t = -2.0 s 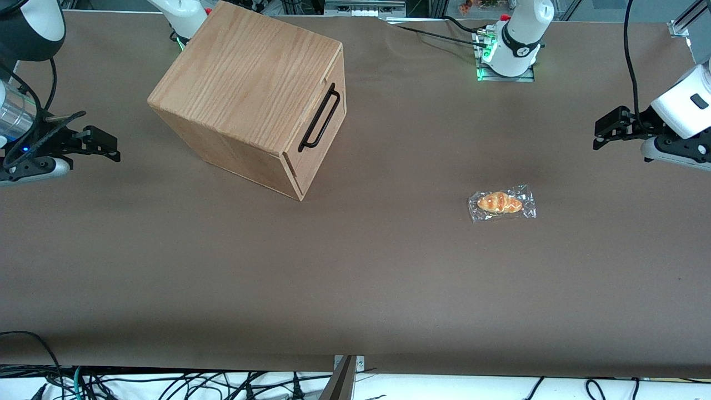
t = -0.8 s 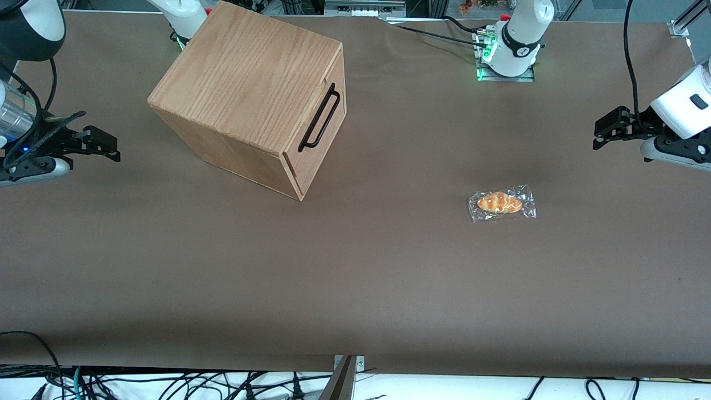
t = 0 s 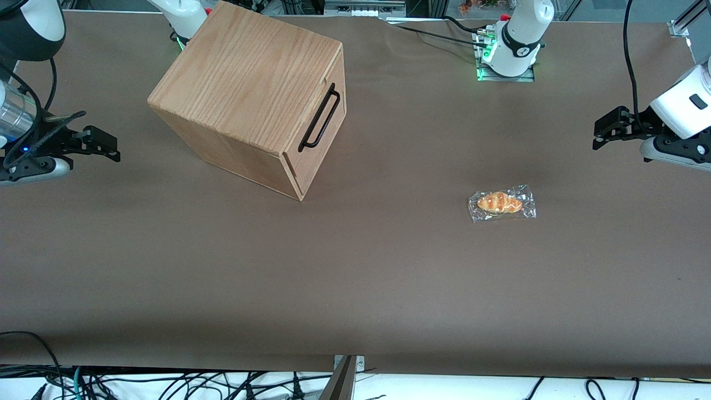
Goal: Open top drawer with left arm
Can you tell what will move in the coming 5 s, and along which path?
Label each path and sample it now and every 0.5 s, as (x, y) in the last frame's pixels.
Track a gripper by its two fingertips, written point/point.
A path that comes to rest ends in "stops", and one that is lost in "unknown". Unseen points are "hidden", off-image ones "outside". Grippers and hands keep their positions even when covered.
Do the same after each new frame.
wooden top drawer with black handle: (267, 104) (267, 104) (267, 104) (267, 104) (267, 104) (267, 104) (267, 104) (267, 104) (269, 106) (283, 111) (298, 117)
gripper: (596, 146)/(644, 156) (595, 146)/(643, 156) (549, 154)/(588, 166) (446, 138)/(479, 155) (365, 131)/(395, 148) (336, 137)/(365, 153) (319, 125)/(347, 142) (312, 125)/(340, 142) (318, 134)/(346, 150) (326, 145)/(355, 160) (339, 155)/(368, 168)

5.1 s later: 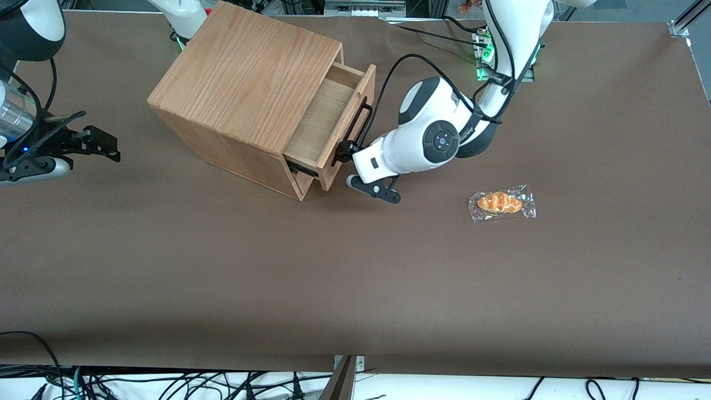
gripper: (340, 156)/(370, 169) (346, 159)/(376, 171) (350, 161)/(380, 173) (351, 161)/(380, 173) (353, 162)/(382, 174) (354, 161)/(383, 172) (374, 176)/(405, 185) (445, 191)/(479, 195) (519, 204)/(553, 207) (564, 199)/(602, 205) (615, 163)/(659, 170)

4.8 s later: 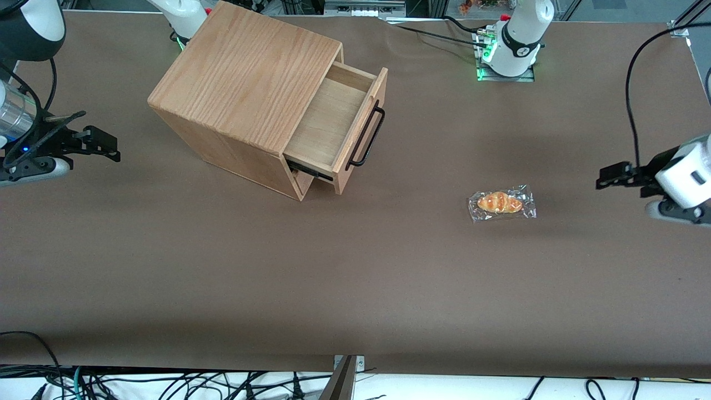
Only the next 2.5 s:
gripper: (599, 185)/(641, 192) (619, 145)/(666, 152) (605, 128)/(651, 137) (601, 139)/(647, 149) stops

